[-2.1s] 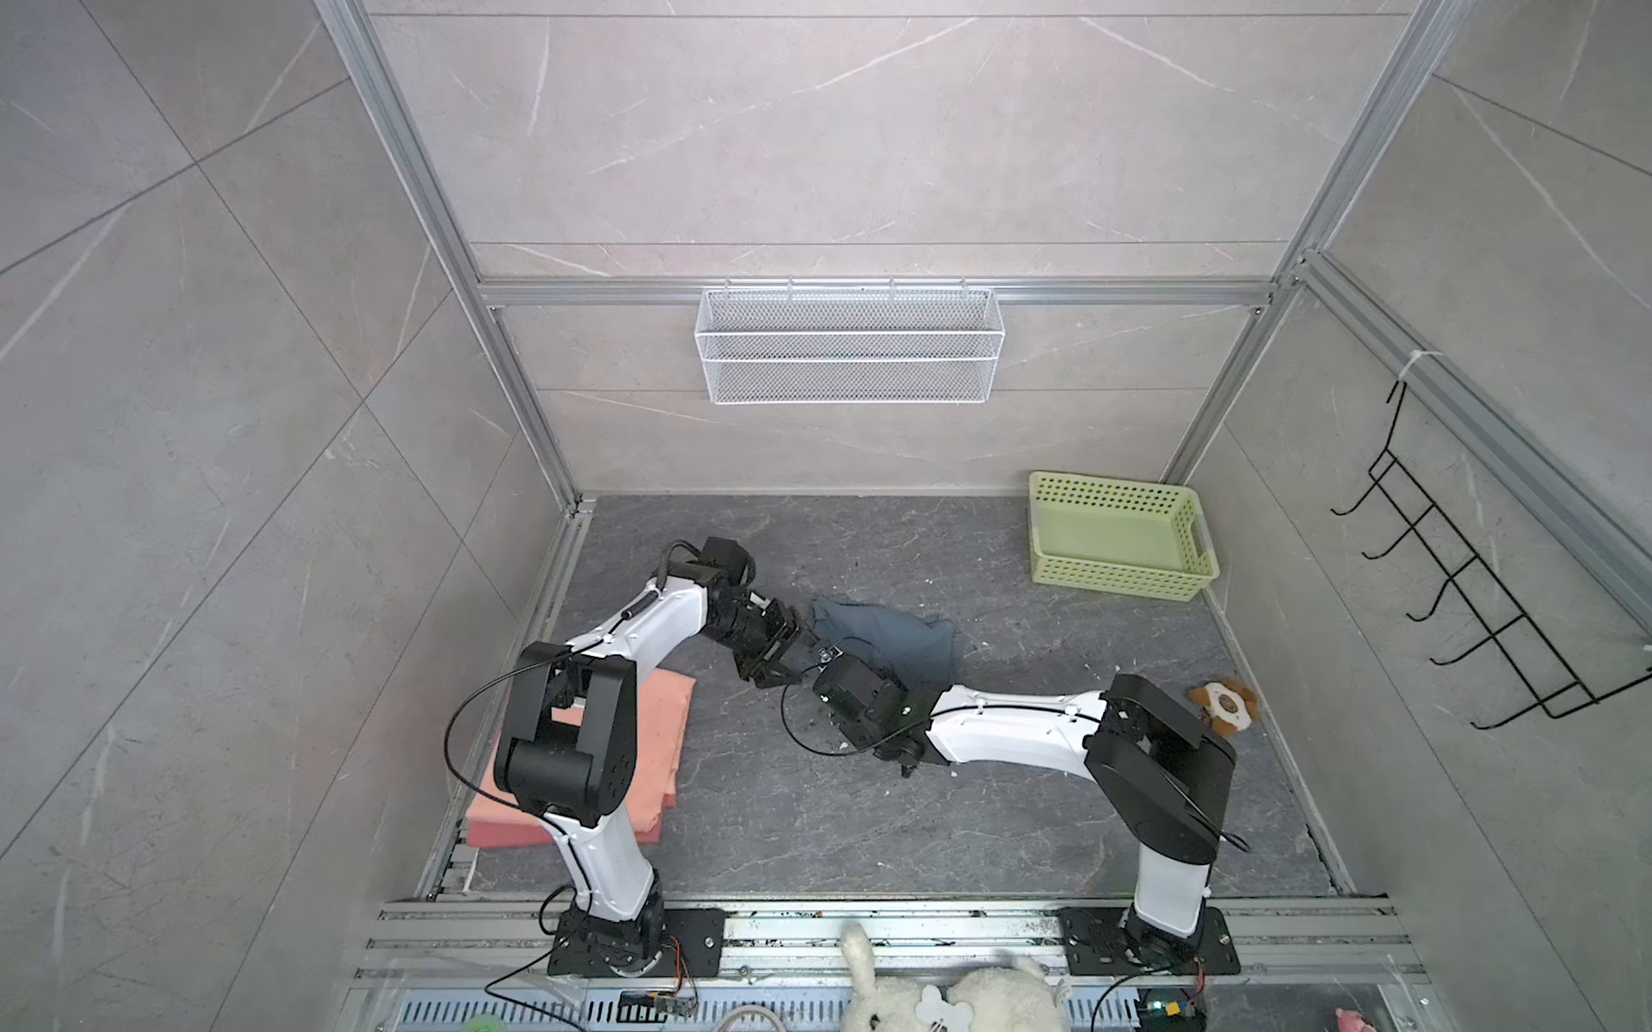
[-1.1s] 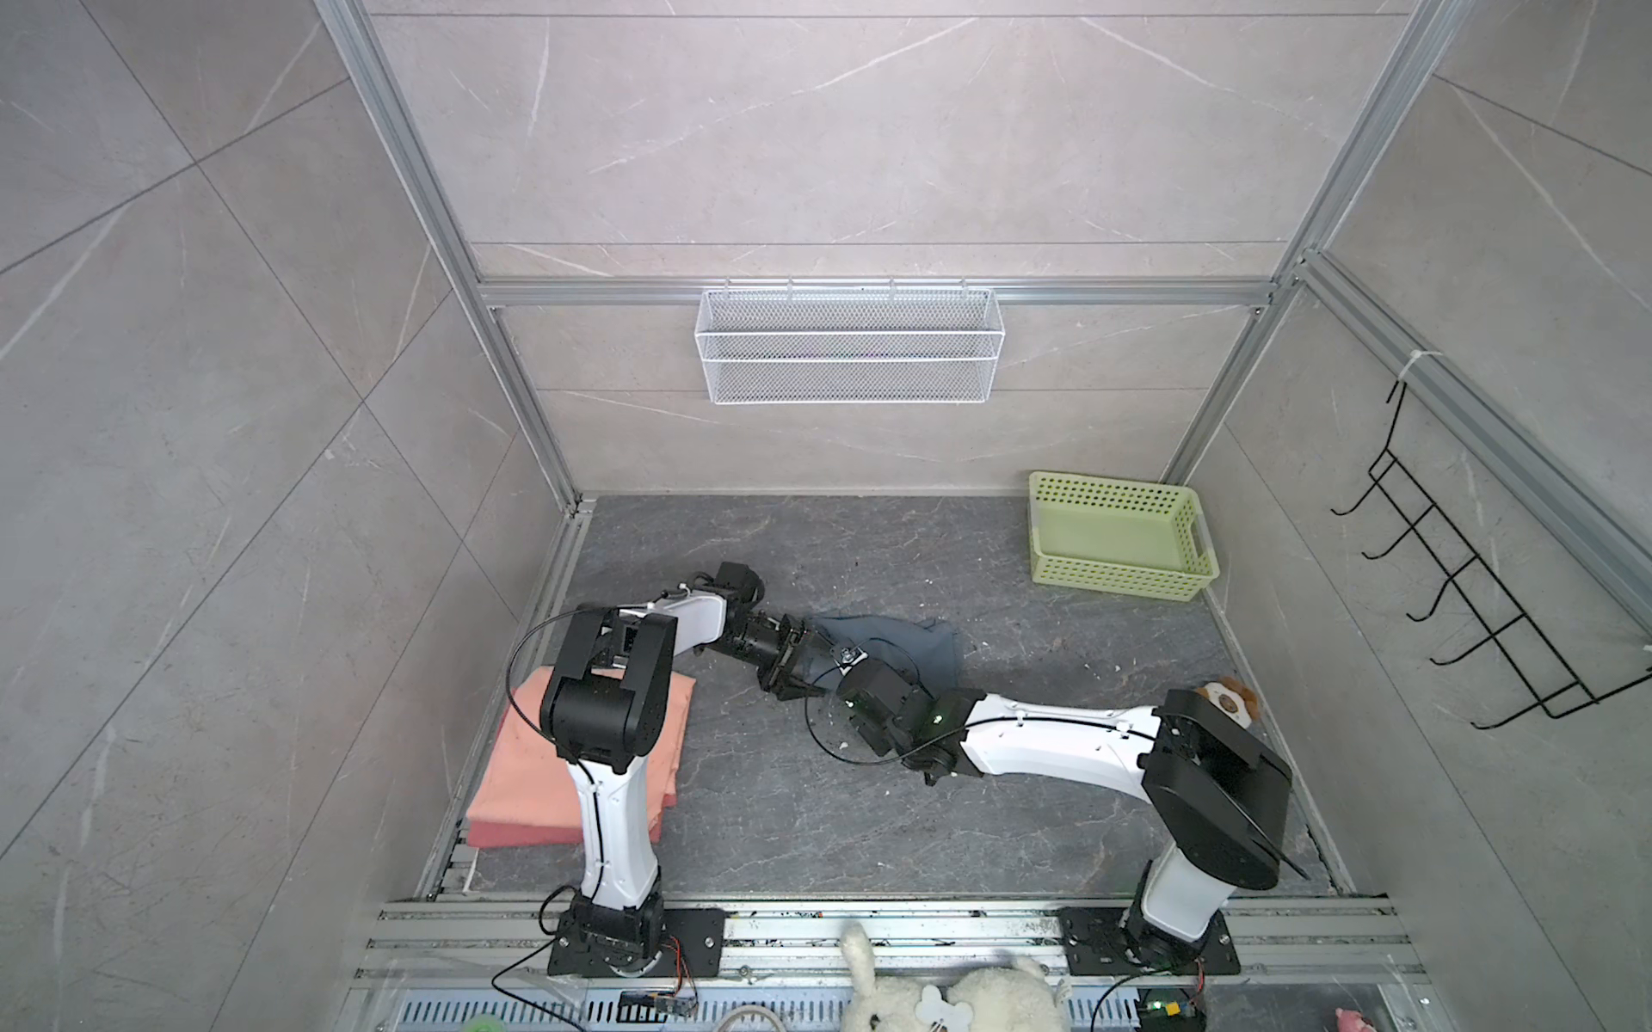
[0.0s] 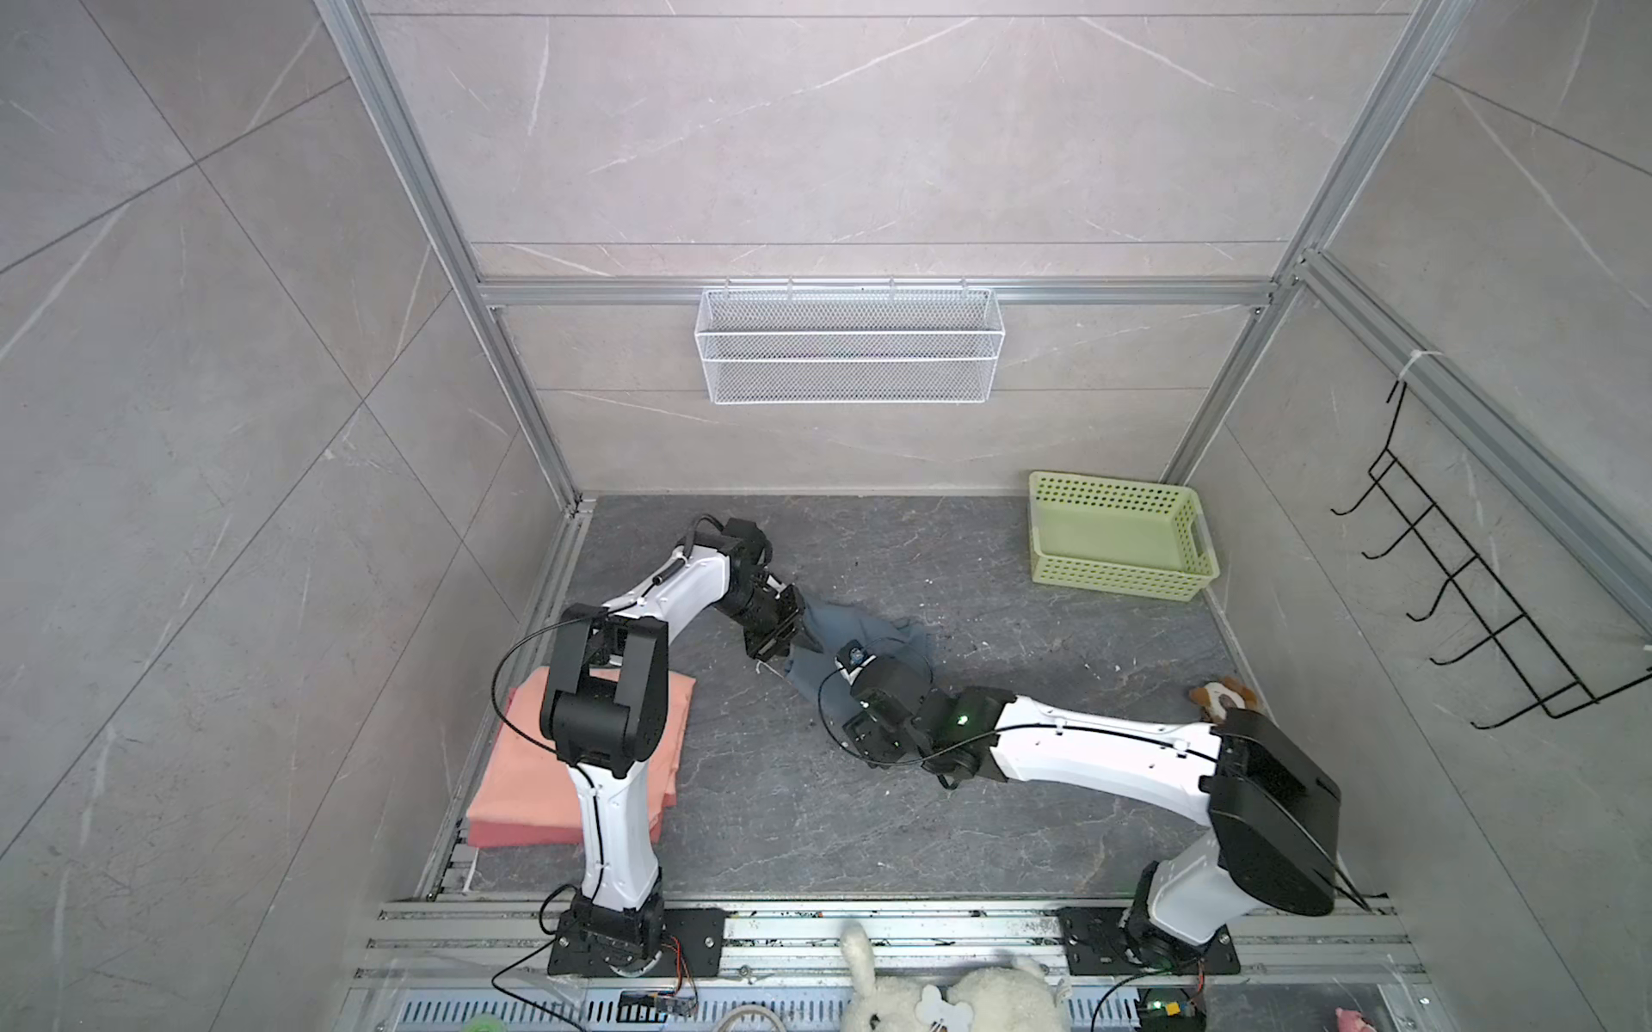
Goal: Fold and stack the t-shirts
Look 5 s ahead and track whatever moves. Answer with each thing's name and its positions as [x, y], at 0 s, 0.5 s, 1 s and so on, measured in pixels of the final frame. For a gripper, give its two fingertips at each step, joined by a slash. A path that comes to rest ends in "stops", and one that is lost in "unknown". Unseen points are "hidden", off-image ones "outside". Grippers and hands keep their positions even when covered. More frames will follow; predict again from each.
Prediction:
folded blue-grey t-shirt: [854, 663] [782, 704] [718, 718] [679, 707] [656, 712] [641, 728] [618, 740] [598, 747] [583, 748] stops
robot's left gripper: [818, 654]/[820, 652] [743, 671]/[746, 670] [683, 688]/[687, 688] [637, 674]/[641, 673] [615, 679]/[620, 678] [588, 699]/[592, 698] [558, 716]/[562, 715] [524, 736]/[528, 735] [485, 747]/[540, 734] [522, 688]/[575, 652] [555, 712]/[596, 670]
robot's right gripper: [852, 727]/[889, 696] [878, 686]/[928, 664] [894, 672]/[946, 658] [893, 678]/[945, 665] [892, 684]/[944, 671] [892, 680]/[943, 668] [888, 672]/[938, 661] [885, 653]/[935, 643] [886, 637]/[936, 628] stops

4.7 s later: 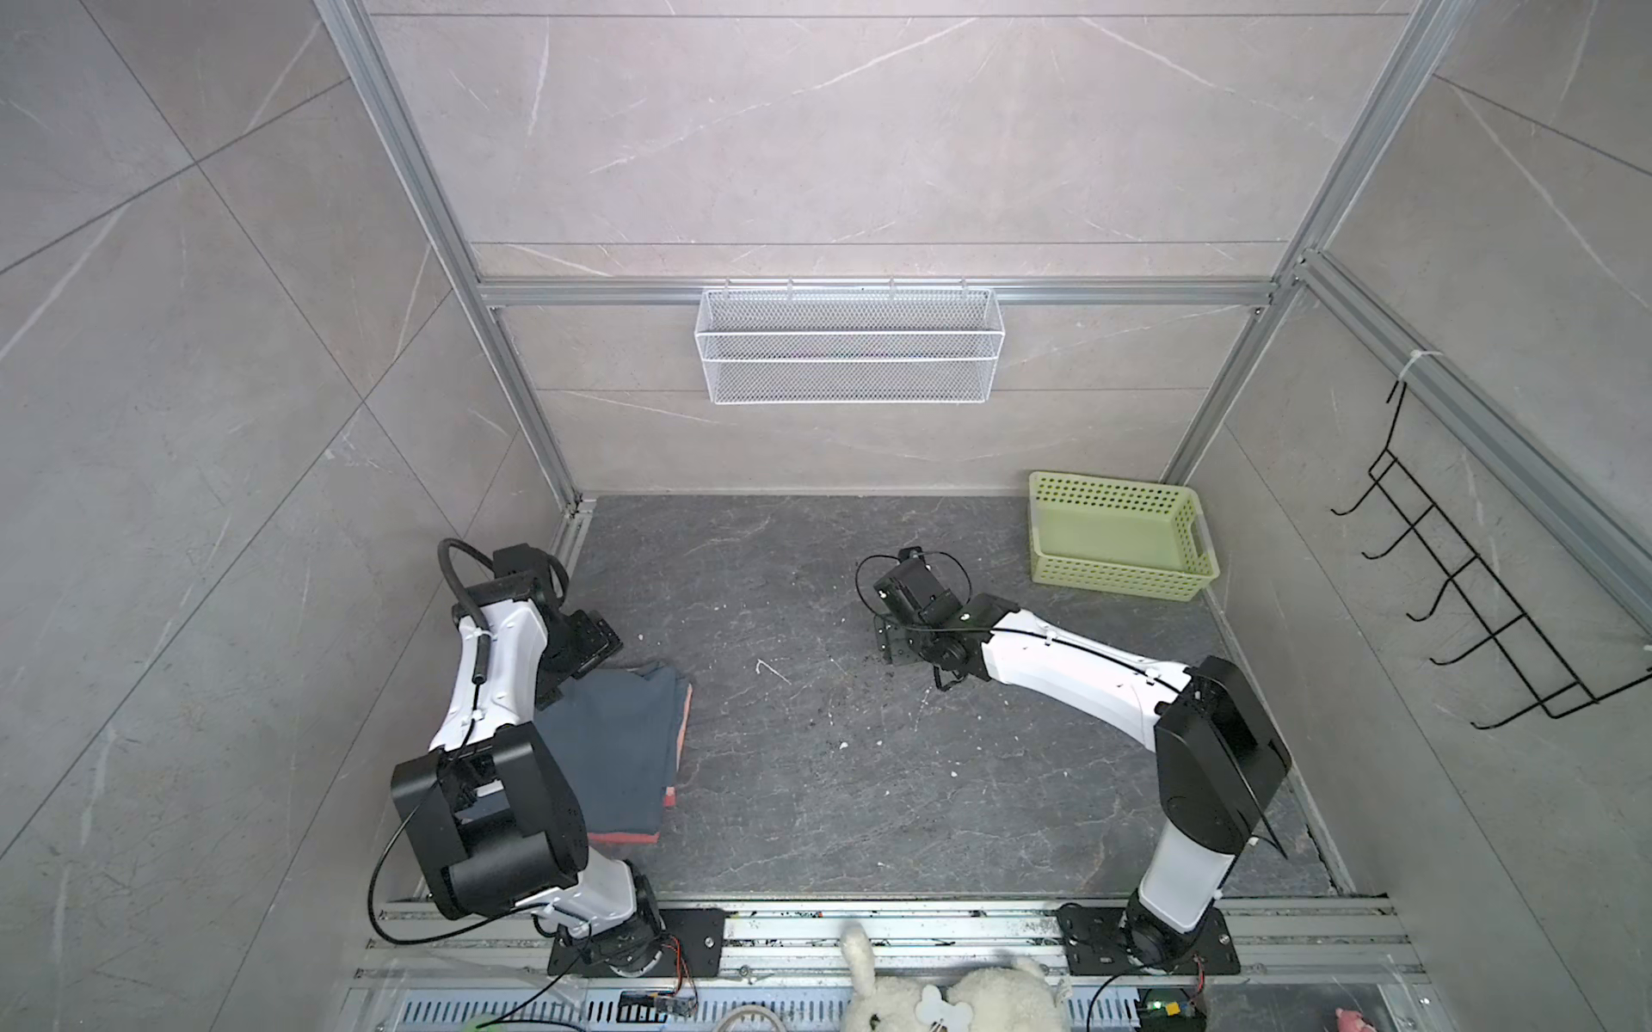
robot's left gripper: [563, 694]/[609, 656] [540, 717]/[579, 674] [520, 650]/[566, 598] [569, 633]/[628, 600] [609, 674]/[672, 660] [608, 648]/[670, 634] stops
robot's right gripper: [887, 633]/[937, 624] [898, 640]/[947, 631] [949, 595]/[1015, 595] [1059, 572]/[1136, 594] [1120, 618]/[1199, 652] [1156, 645]/[1233, 691] [1139, 650]/[1213, 691] [1087, 656]/[1154, 676] [1061, 629]/[1125, 640] [1045, 633]/[1107, 638] [1045, 633]/[1106, 638]

